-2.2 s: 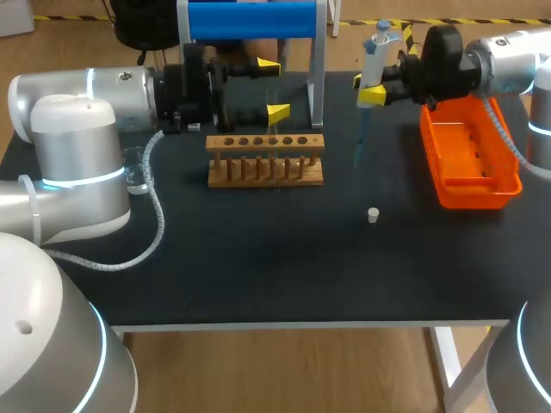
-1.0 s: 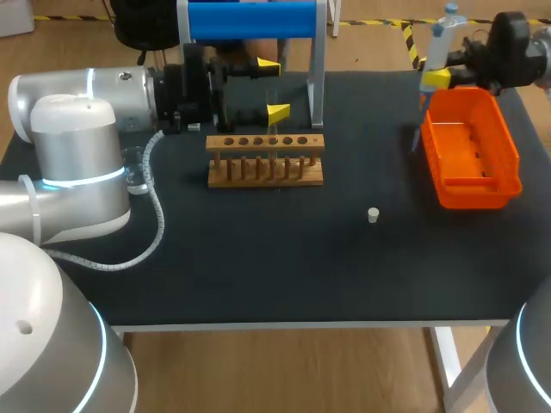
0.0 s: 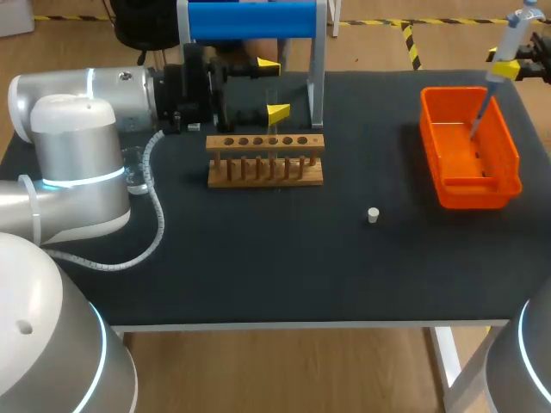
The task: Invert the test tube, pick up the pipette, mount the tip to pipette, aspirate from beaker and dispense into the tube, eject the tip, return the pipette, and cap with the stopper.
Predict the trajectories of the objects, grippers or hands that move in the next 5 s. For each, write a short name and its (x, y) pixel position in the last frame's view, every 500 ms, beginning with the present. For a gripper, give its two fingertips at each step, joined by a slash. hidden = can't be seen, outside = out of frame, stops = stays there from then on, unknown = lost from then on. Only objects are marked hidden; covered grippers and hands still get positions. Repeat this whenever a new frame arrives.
white and blue pipette: (504, 53) (509, 54) (514, 55) (518, 56) stops
clear pipette tip: (474, 128) (477, 130) (481, 131) (484, 132) stops
robot's left gripper: (281, 69)/(290, 105) (281, 69)/(290, 105) (281, 69)/(290, 105) (281, 69)/(290, 105) (281, 69)/(290, 105) (281, 69)/(290, 105) (294, 53)/(307, 86) (367, 15)/(381, 45) (415, 8)/(426, 28) (422, 17)/(422, 17) (441, 9)/(441, 9)
robot's right gripper: (489, 66)/(485, 57) (495, 67)/(491, 58) (500, 66)/(495, 58) (501, 70)/(496, 62) stops

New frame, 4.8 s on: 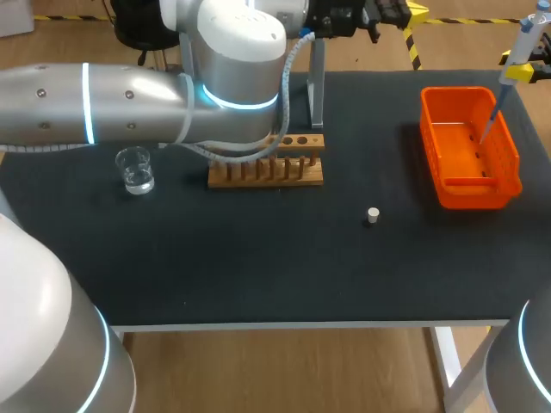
clear pipette tip: (486, 132) (486, 132) (486, 132) (486, 132) (486, 132) (486, 132) (486, 132) (484, 132) (485, 134) (487, 136) (473, 159)
robot's left gripper: (428, 13)/(428, 13) (463, 3)/(463, 3) outside (521, 4)/(521, 4) (530, 6)/(530, 6) (532, 8)/(532, 8) (537, 10)/(537, 10) (537, 12)/(537, 12) (535, 16)/(535, 16) (531, 20)/(531, 20) (529, 24)/(529, 24)

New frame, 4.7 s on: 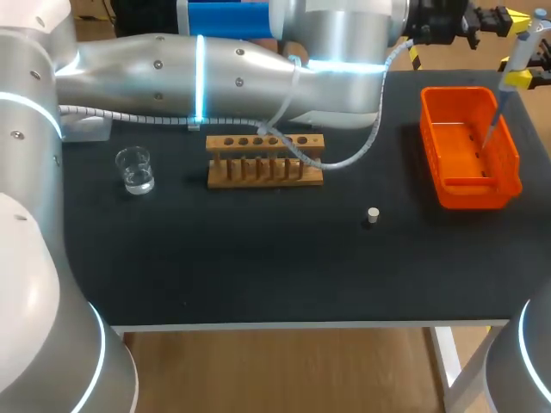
clear pipette tip: (487, 137) (463, 174) (453, 188) stops
robot's left gripper: (530, 22)/(530, 22) (528, 27)/(528, 27) (527, 17)/(527, 17) outside/(517, 9) outside/(479, 20) (431, 3)/(436, 37) (390, 27)/(399, 60) (352, 44)/(363, 76) (334, 49)/(346, 81) (317, 49)/(330, 82) (309, 50)/(321, 82)

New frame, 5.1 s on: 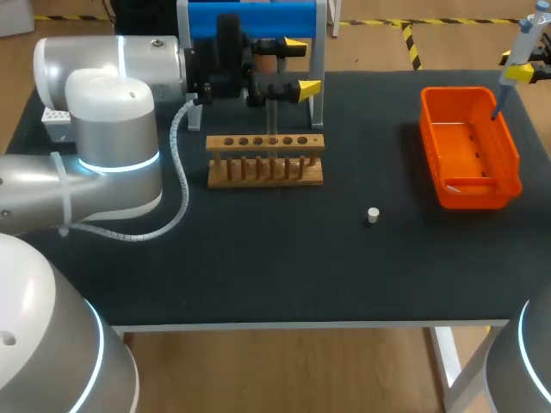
white and blue pipette: (518, 58) (518, 58) (514, 58) (477, 65) (427, 75) (379, 82) (348, 81) (324, 79) (312, 77) (306, 76) (306, 77)
robot's left gripper: (308, 50)/(320, 82) (308, 50)/(320, 82) (308, 50)/(320, 82) (308, 50)/(320, 82) (308, 50)/(320, 82) (308, 50)/(320, 82) (308, 50)/(320, 82) (308, 50)/(320, 82) (308, 50)/(320, 82) (310, 55)/(318, 77) (311, 60)/(315, 69)
robot's right gripper: (503, 70)/(498, 61) (503, 70)/(498, 61) (502, 71)/(497, 62) (465, 81)/(459, 72) (407, 98)/(401, 89) (363, 100)/(358, 91) (331, 102)/(326, 93) (309, 98)/(305, 89) (296, 97)/(292, 88) (292, 96)/(288, 87) (290, 97)/(287, 88)

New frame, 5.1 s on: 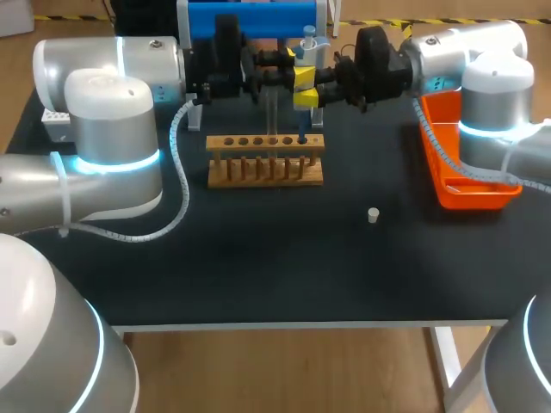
white and blue pipette: (306, 77) (306, 80) (306, 80) (306, 80) (306, 80) (306, 80) (306, 80) (306, 80) (306, 80) (294, 80) (249, 79)
robot's left gripper: (311, 60)/(314, 69) (312, 61)/(315, 70) (312, 61)/(315, 70) (312, 61)/(315, 70) (312, 61)/(315, 70) (312, 61)/(315, 70) (312, 61)/(315, 70) (312, 61)/(315, 70) (312, 61)/(315, 70) (309, 61)/(313, 69) (250, 60)/(256, 68)
robot's right gripper: (290, 97)/(286, 88) (299, 105)/(286, 78) (338, 92)/(327, 63) (326, 61)/(324, 34) (305, 45)/(309, 18) (295, 44)/(303, 19) (288, 44)/(298, 19) (285, 46)/(295, 21) stops

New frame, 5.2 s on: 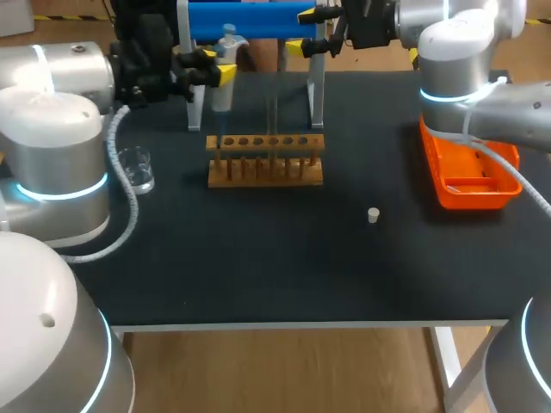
white and blue pipette: (224, 78) (186, 65) (176, 49) (182, 36) (191, 27) (196, 23) (200, 20) (203, 22) (206, 24) (208, 26) (209, 28)
robot's left gripper: (226, 59)/(232, 67) (188, 45)/(195, 52) (175, 27)/(183, 33) (182, 14)/(191, 19) (192, 8)/(201, 12) (195, 0)/(205, 3) outside/(207, 1) (198, 4)/(209, 6) (199, 7)/(210, 9) (201, 15)/(212, 15) (201, 19)/(212, 19)

